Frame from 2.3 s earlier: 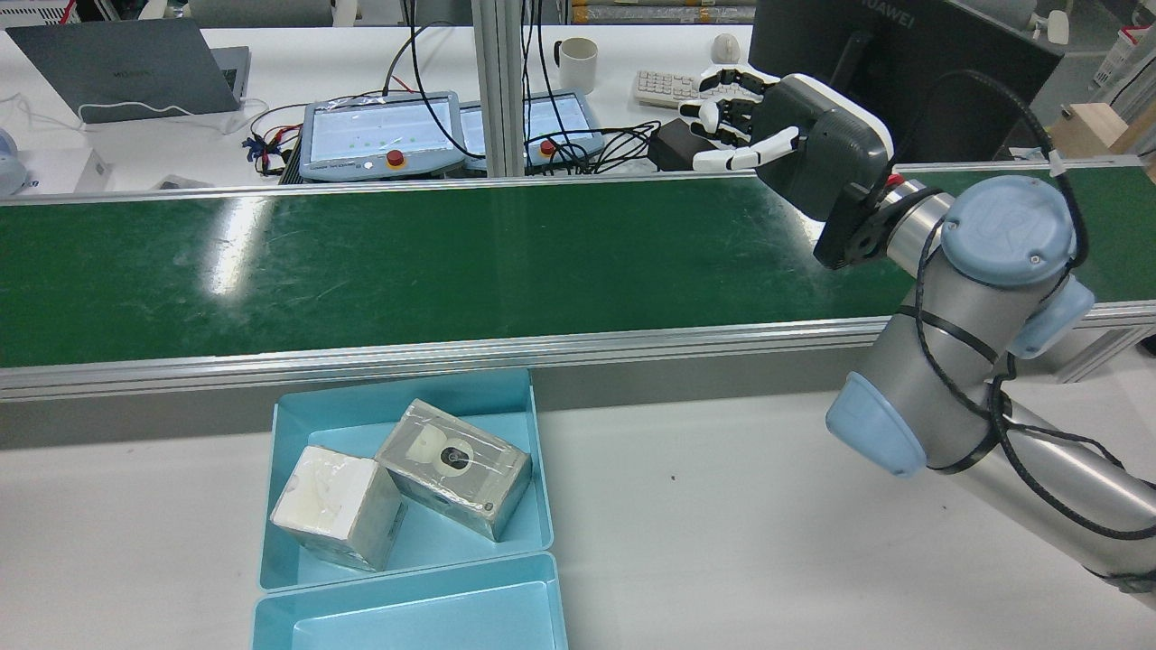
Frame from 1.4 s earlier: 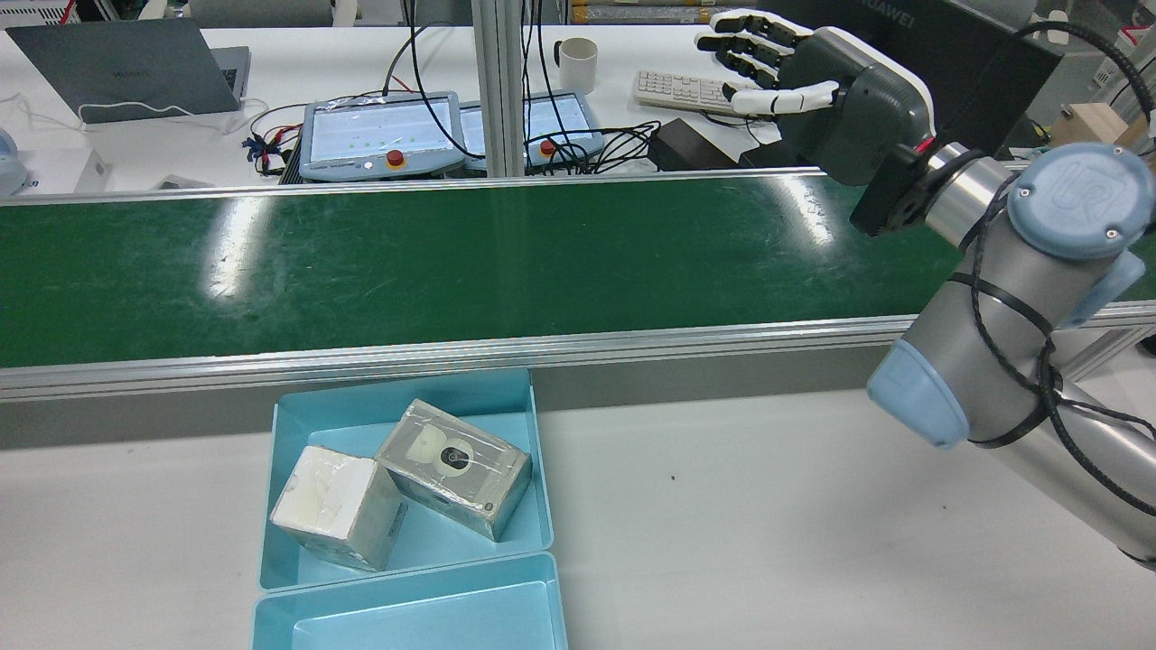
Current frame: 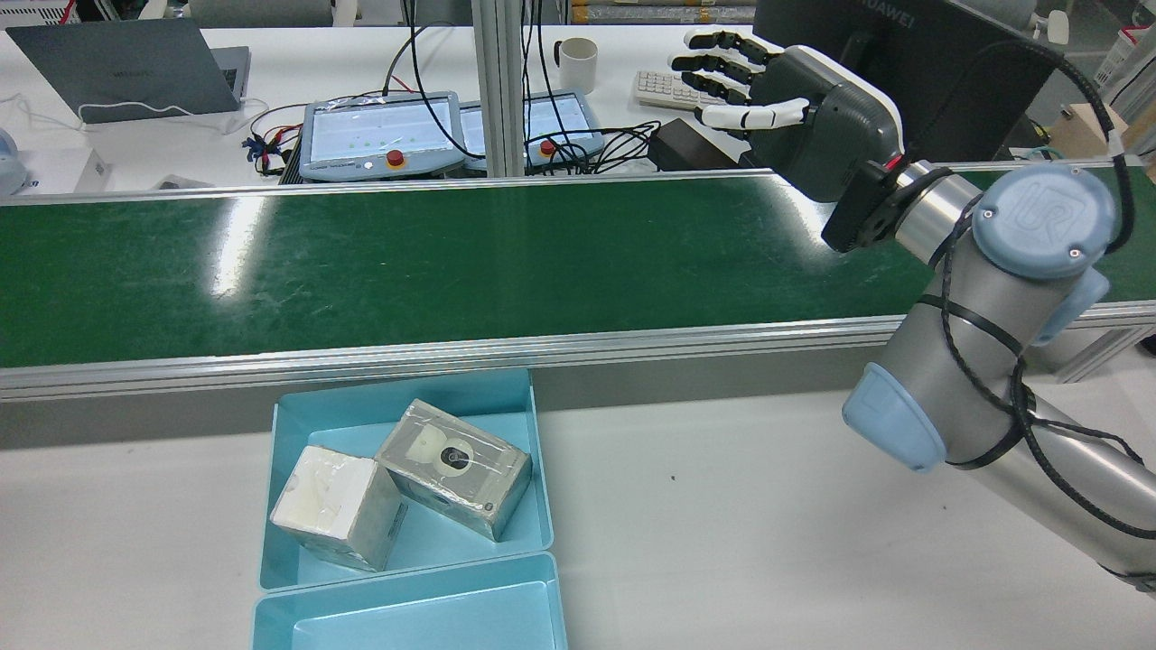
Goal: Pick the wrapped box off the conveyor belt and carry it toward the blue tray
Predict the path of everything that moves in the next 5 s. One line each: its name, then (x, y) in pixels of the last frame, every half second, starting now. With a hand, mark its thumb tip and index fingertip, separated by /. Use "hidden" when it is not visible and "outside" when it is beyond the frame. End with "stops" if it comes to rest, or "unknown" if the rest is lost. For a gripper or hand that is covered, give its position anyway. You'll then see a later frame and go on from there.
plastic-wrapped white box: hidden hidden hidden (0, 260) (4, 261) (12, 258) (22, 248) (34, 238) (49, 231) (70, 226) (93, 224)
five-fingered robot hand: (699, 116)/(688, 42) (679, 127)/(667, 64) (661, 146)/(649, 85) (647, 179)/(636, 104) (639, 184)/(626, 105) (638, 178)/(619, 103) (646, 186)/(622, 117) (652, 191)/(638, 132) (661, 190)/(645, 119) (672, 193)/(643, 112) (670, 181)/(643, 110)

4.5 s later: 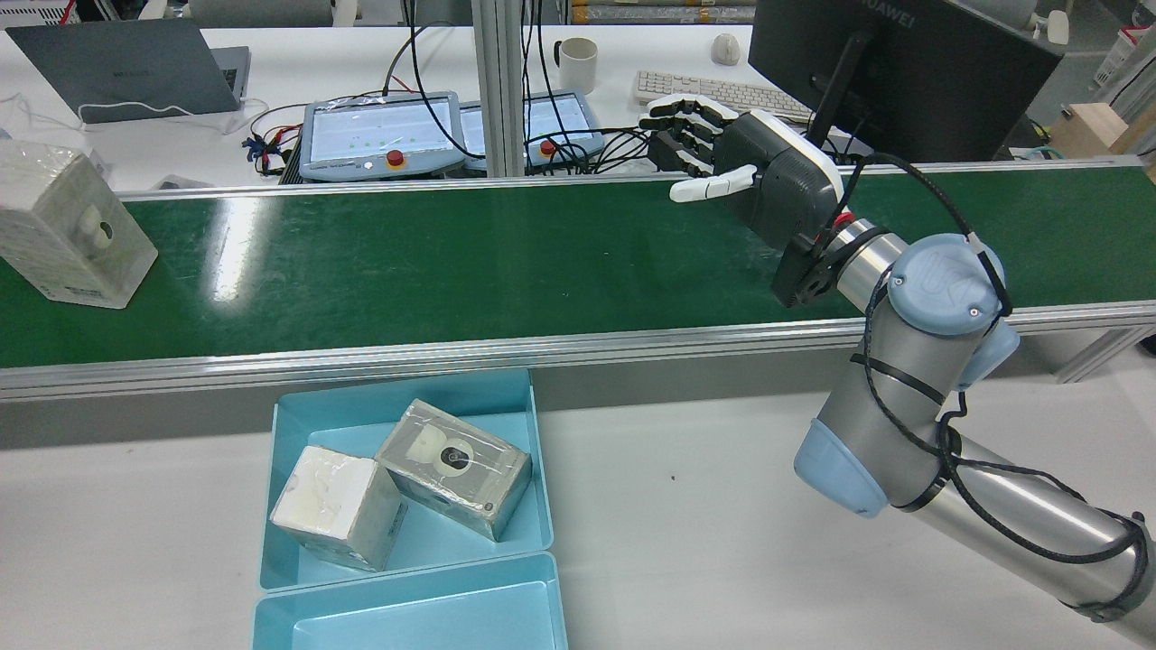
plastic-wrapped white box: (70, 226) (93, 224) (119, 223) (149, 221) (179, 220) (210, 217) (237, 217) (266, 215) (296, 213) (325, 212) (355, 210)
five-fingered robot hand: (672, 193)/(643, 112) (670, 181)/(643, 110) (663, 180)/(645, 113) (672, 177)/(664, 136) (687, 173)/(685, 176) (685, 174)/(682, 196) (683, 176)/(682, 198) (679, 179)/(708, 209) (667, 189)/(670, 127) (662, 191)/(647, 110) (650, 201)/(631, 120)

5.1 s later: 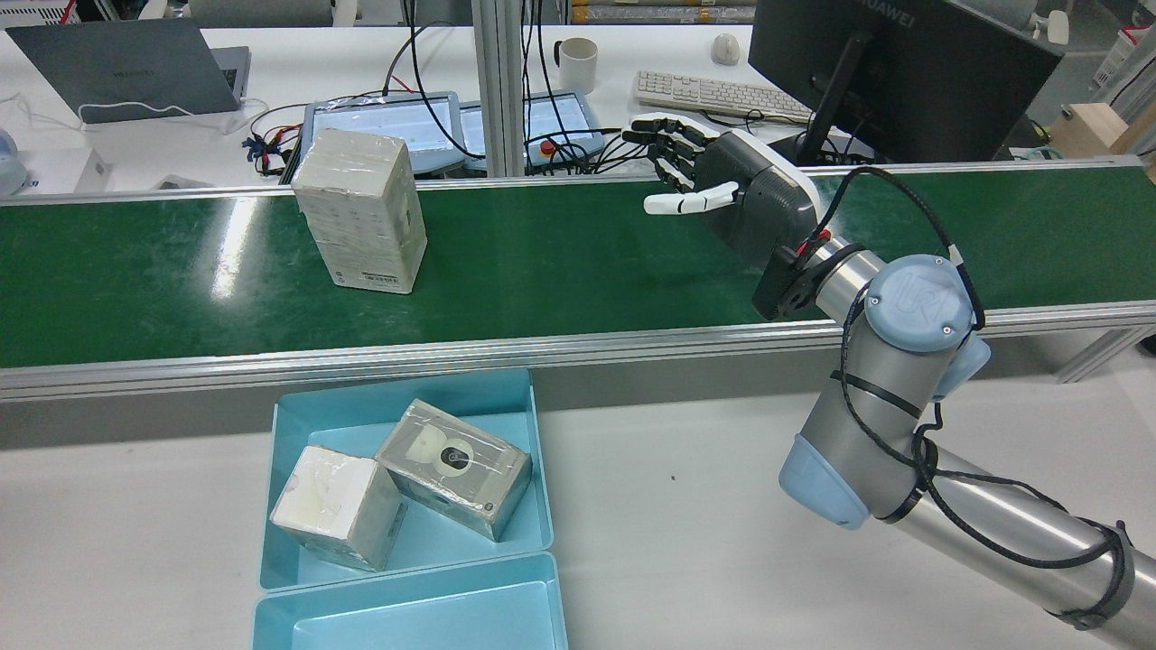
plastic-wrapped white box: (361, 209) (389, 208) (418, 207) (447, 206) (475, 205) (504, 204) (533, 203) (561, 201) (587, 201) (607, 202) (626, 184)
five-fingered robot hand: (647, 204)/(629, 123) (628, 200)/(612, 121) (612, 198)/(597, 120) (608, 203)/(592, 126) (604, 207)/(587, 132) (601, 211)/(584, 138) (601, 213)/(584, 139) (600, 214)/(585, 141) (601, 217)/(586, 143) (606, 229)/(593, 144) (623, 206)/(611, 115)

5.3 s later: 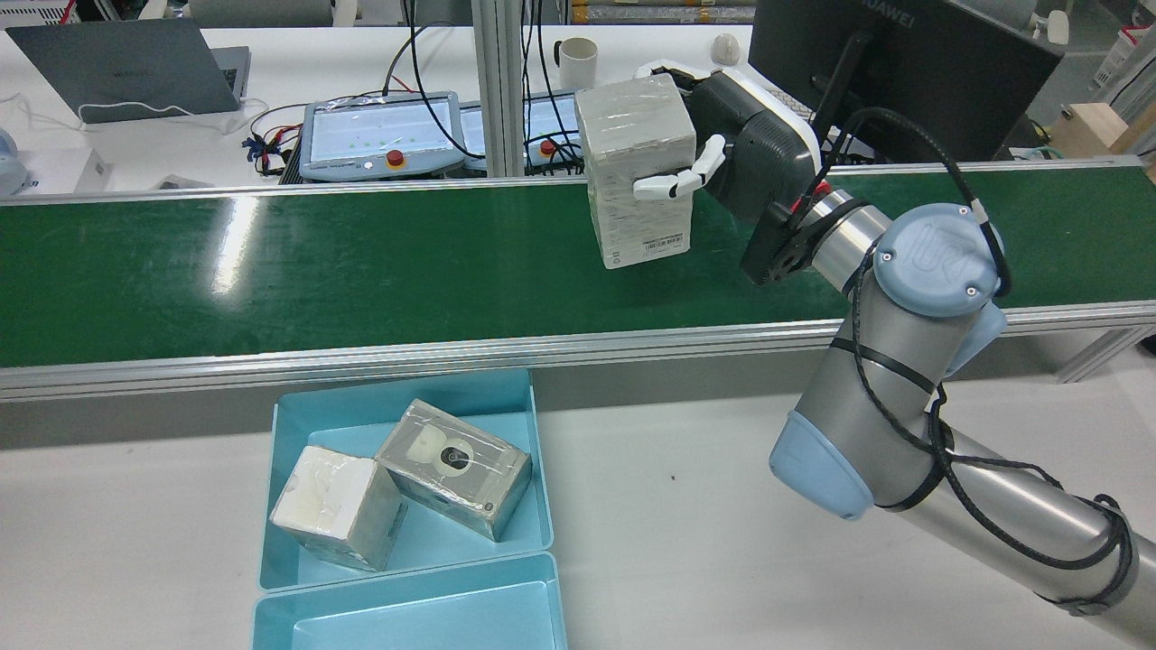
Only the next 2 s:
plastic-wrapped white box: (638, 170) (572, 271) (506, 372) (464, 432) (424, 457)
five-fingered robot hand: (636, 188)/(623, 92) (569, 289)/(560, 187) (503, 390)/(497, 282) (470, 462)/(461, 338) (438, 475)/(409, 338)

